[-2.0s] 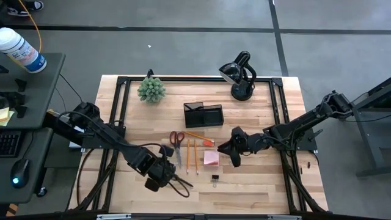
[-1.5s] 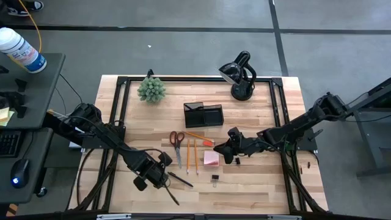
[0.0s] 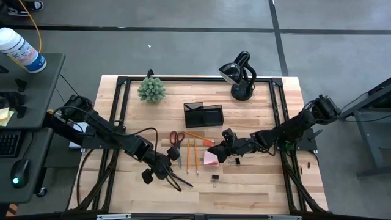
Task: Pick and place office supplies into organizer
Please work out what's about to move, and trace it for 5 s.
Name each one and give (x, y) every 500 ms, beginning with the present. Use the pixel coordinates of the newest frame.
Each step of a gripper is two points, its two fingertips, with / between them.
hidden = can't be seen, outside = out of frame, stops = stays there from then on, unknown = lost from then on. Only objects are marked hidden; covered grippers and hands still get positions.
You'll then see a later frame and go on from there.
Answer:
robot's right gripper: (207, 151)/(208, 149) (209, 152)/(210, 151) (208, 150)/(209, 149) (208, 150)/(209, 148) (208, 148)/(209, 147) (208, 148)/(209, 147) (208, 148)/(209, 146) (208, 146)/(209, 144) (208, 143)/(209, 141) stops

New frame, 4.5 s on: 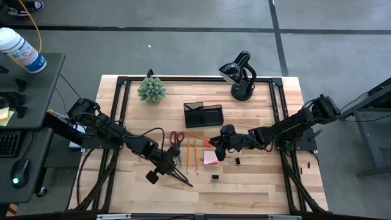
black pen: (181, 179) (181, 179) (181, 179) (181, 178) (181, 178) (181, 175) (181, 175) (183, 178) (184, 182) (192, 172) (201, 162)
robot's left gripper: (173, 172)/(172, 173) (174, 172)/(173, 173) (174, 173)/(173, 174) (172, 173)/(171, 174) (172, 173)/(171, 174) (173, 170)/(170, 174) (172, 170)/(172, 171) (174, 170)/(173, 172) (175, 178)/(175, 179) (181, 182)/(180, 183) (200, 167)/(200, 168)

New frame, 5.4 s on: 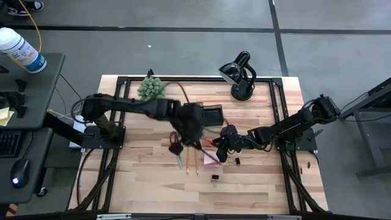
black pen: (208, 155) (196, 109) (183, 90) (187, 99) (190, 108) stops
robot's left gripper: (200, 147)/(199, 148) (188, 104)/(188, 105) (175, 87)/(174, 88) (178, 95)/(177, 96) (179, 95)/(178, 96) (180, 98)/(179, 99) (182, 96)/(178, 101) (181, 100)/(179, 106) (177, 115)/(175, 120) (169, 139)/(168, 144) (162, 146)/(162, 151)

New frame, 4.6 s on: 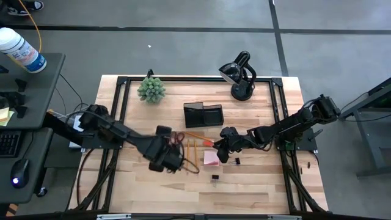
robot's left gripper: (165, 143)/(163, 148) (164, 145)/(164, 150) (175, 133)/(177, 137) (169, 130)/(171, 134) (171, 134)/(175, 136) (173, 137)/(177, 138) (171, 136)/(176, 137) (173, 136)/(177, 137) stops
robot's right gripper: (212, 147)/(213, 145) (209, 146)/(211, 144) (202, 141)/(203, 139) (228, 121)/(231, 119) (236, 112)/(238, 109) (234, 105)/(235, 102) (230, 109)/(232, 106) stops

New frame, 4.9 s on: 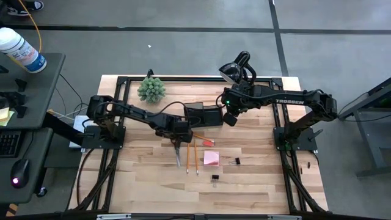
red-handled scissors: (177, 145) (175, 145) (178, 145) (180, 143) (185, 132) (191, 113) (195, 101) (201, 96) (206, 94) (209, 97) (210, 101)
robot's left gripper: (174, 136)/(181, 138) (176, 136)/(177, 137) (179, 135)/(181, 136) (185, 137)/(187, 139) (188, 113)/(189, 115) (185, 89)/(188, 90) (187, 82)/(189, 83) (198, 77)/(200, 78) (202, 77)/(205, 79) (203, 77)/(205, 78) (202, 83)/(205, 84)
robot's right gripper: (229, 110)/(231, 108) (228, 109)/(230, 107) (229, 107)/(231, 104) (234, 101)/(236, 99) (240, 93)/(243, 91) (237, 97)/(239, 95) (229, 108)/(231, 106) (221, 117)/(222, 114) (223, 124)/(223, 121) stops

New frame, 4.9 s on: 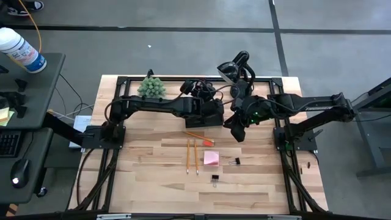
red-handled scissors: (210, 101) (208, 104) (206, 105) (206, 105) (203, 106) stops
robot's left gripper: (203, 81)/(205, 83) (201, 88)/(203, 90) (202, 94)/(205, 96) (207, 93)/(213, 97) (213, 103)/(217, 108) (194, 127)/(196, 132) (186, 138)/(187, 143) (175, 159)/(177, 164) (166, 162)/(166, 168) (150, 168)/(150, 173) (149, 161)/(150, 166)
robot's right gripper: (222, 126)/(223, 124) (222, 124)/(223, 122) (221, 122)/(222, 120) (221, 122)/(222, 120) (222, 124)/(223, 121) (221, 123)/(222, 121) (221, 136)/(221, 133) (231, 146)/(232, 143) (230, 156)/(232, 154) (237, 159)/(239, 157) (233, 159)/(235, 157)

